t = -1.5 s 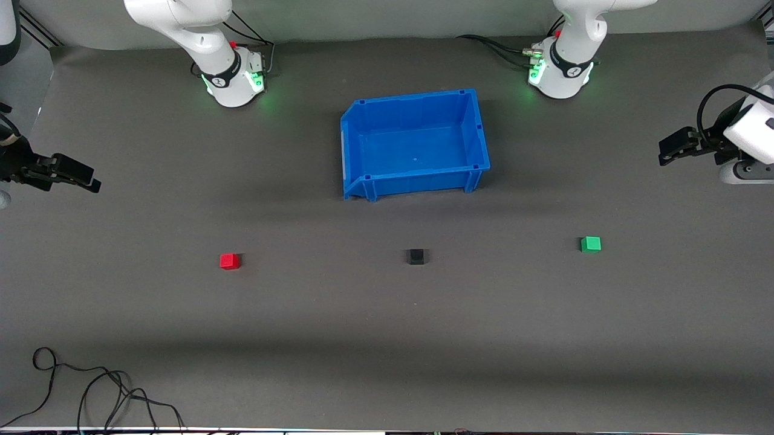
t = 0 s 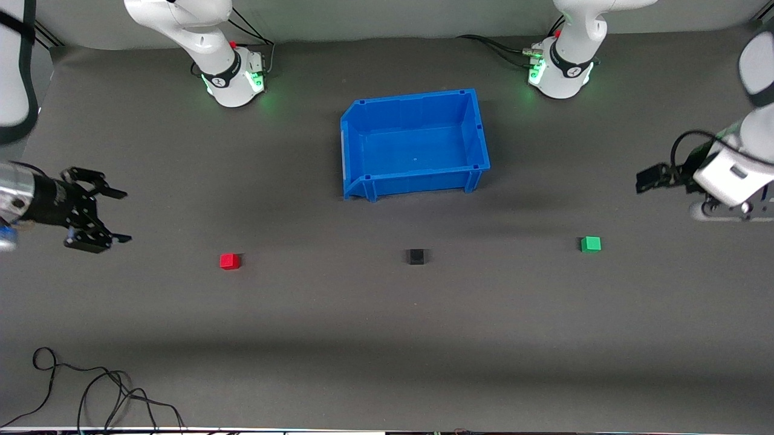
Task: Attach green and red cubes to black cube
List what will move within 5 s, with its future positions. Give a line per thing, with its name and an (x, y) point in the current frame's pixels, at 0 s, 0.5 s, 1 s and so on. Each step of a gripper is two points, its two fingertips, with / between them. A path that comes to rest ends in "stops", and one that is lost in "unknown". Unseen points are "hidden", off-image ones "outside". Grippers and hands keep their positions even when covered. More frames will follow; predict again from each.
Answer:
red cube: (229, 261) (229, 261) (229, 261) (229, 261) (229, 261) (229, 261) (227, 264) (260, 273) (326, 266) (360, 262) (382, 258)
green cube: (590, 244) (590, 244) (590, 244) (590, 244) (590, 244) (590, 244) (581, 251) (538, 255) (497, 258) (469, 257) (445, 256)
robot's left gripper: (640, 189)/(686, 188) (604, 230)/(640, 229) (581, 240)/(610, 241) (574, 240)/(600, 243) (579, 247)/(599, 248) (582, 249)/(596, 250) (577, 258)/(590, 256) (535, 263)/(545, 255) (500, 269)/(503, 256) (455, 275)/(453, 263) (437, 264)/(434, 252)
robot's right gripper: (124, 197)/(127, 238) (175, 229)/(173, 265) (208, 242)/(207, 274) (224, 247)/(223, 278) (229, 254)/(229, 270) (229, 256)/(228, 269) (227, 258)/(227, 272) (262, 266)/(260, 280) (330, 261)/(330, 275) (374, 252)/(376, 265) (390, 250)/(392, 263)

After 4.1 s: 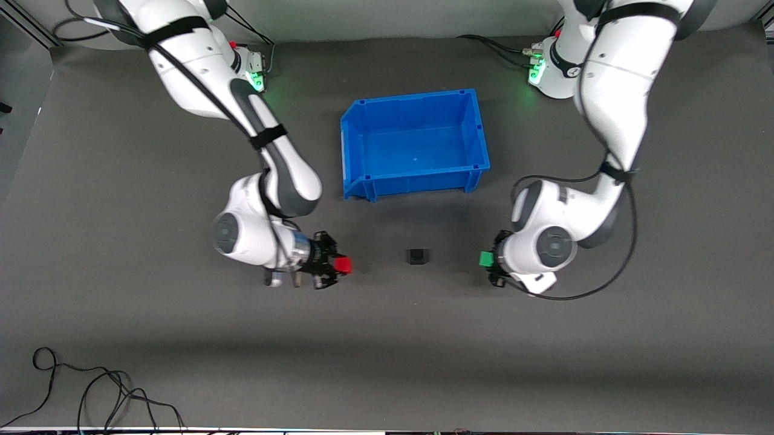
red cube: (342, 265) (365, 261) (388, 257) (399, 258) stops
green cube: (487, 259) (464, 257) (440, 256) (430, 255) stops
robot's left gripper: (488, 268)/(490, 255) (449, 274)/(446, 262) (436, 263)/(434, 251) (435, 262)/(433, 249) (435, 263)/(433, 249) (450, 271)/(455, 239) (508, 249)/(530, 220) (594, 225)/(628, 207) (625, 198)/(668, 189) (645, 201)/(691, 196) (656, 197)/(705, 192)
robot's right gripper: (344, 259)/(345, 273) (380, 249)/(382, 262) (394, 250)/(396, 263) (397, 254)/(398, 267) (403, 250)/(404, 272) (384, 256)/(385, 289) (301, 232)/(309, 271) (179, 204)/(203, 236) (70, 193)/(107, 206) (43, 198)/(86, 199) (43, 196)/(87, 196)

